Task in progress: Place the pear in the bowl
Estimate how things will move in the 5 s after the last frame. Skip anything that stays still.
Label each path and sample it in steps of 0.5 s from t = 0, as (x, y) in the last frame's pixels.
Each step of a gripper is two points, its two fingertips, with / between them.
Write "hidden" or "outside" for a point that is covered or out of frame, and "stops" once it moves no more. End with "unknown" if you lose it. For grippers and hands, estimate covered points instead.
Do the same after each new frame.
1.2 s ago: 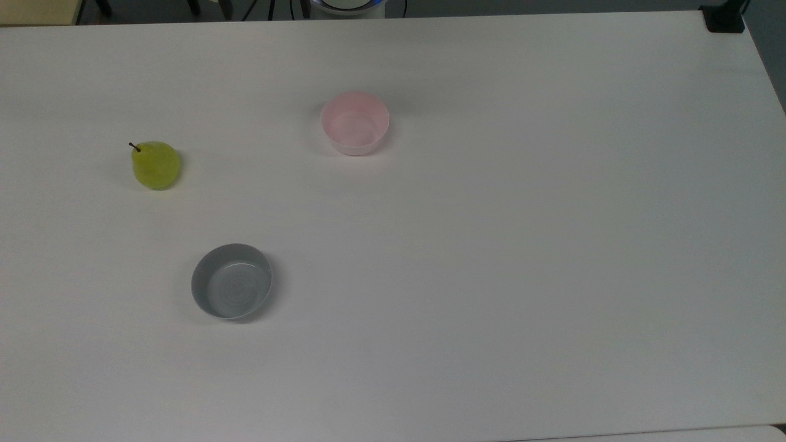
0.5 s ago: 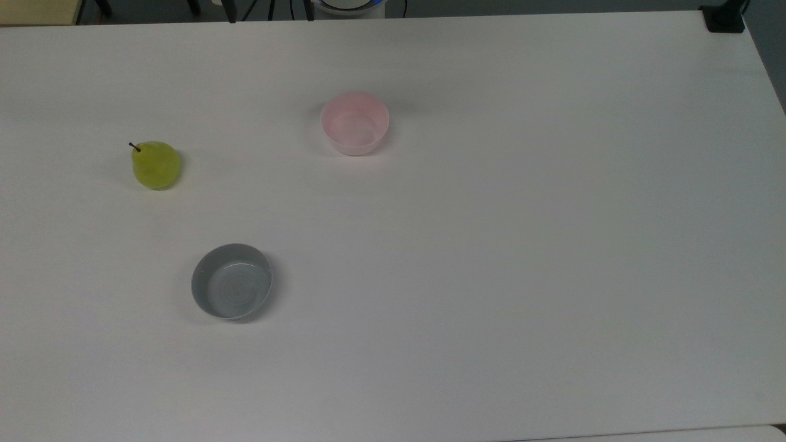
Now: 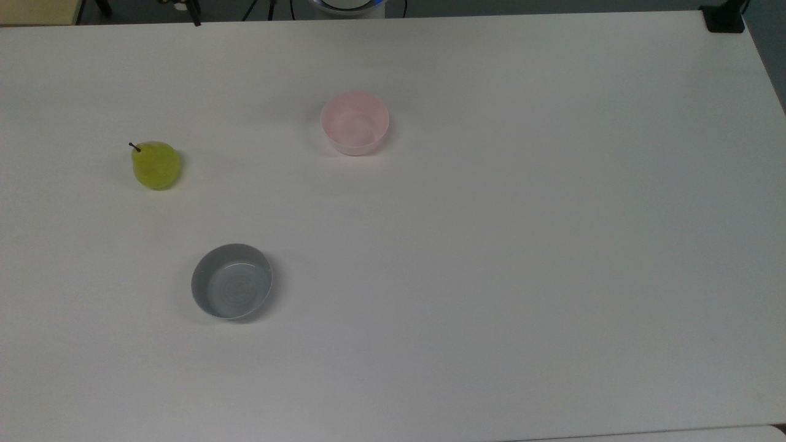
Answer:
green pear: (156, 166) (156, 166) (156, 166) (156, 166) (155, 166) (153, 147) (169, 92) (233, 44) (301, 32) (335, 62) (354, 108)
black two-finger gripper: (198, 25)/(276, 0) (110, 36)/(189, 26) (87, 88)/(158, 81) (102, 132)/(165, 127) (121, 157)/(169, 154) (128, 143)/(168, 139) (142, 87)/(186, 84) (205, 39)/(252, 33) (276, 29)/(320, 20) (313, 59)/(353, 50) (335, 105)/(370, 96)

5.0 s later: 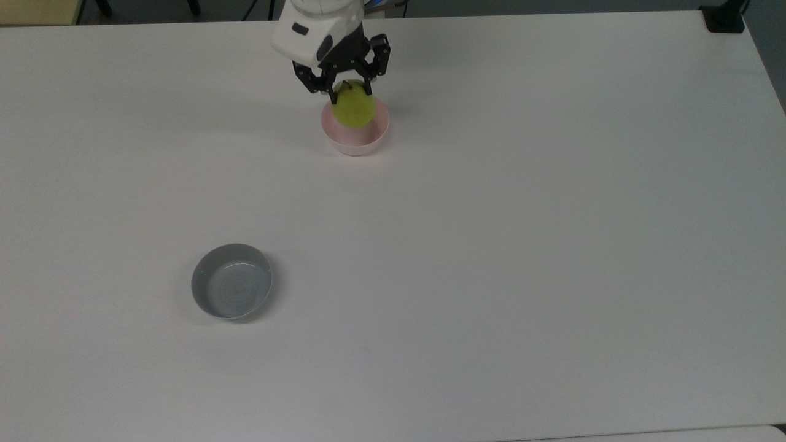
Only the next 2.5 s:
green pear: (354, 107) (357, 121) stops
black two-finger gripper: (334, 103)/(370, 95) (338, 120)/(372, 111) (331, 118)/(373, 108) (289, 77)/(353, 65) (227, 29)/(302, 23) (198, 34)/(276, 29)

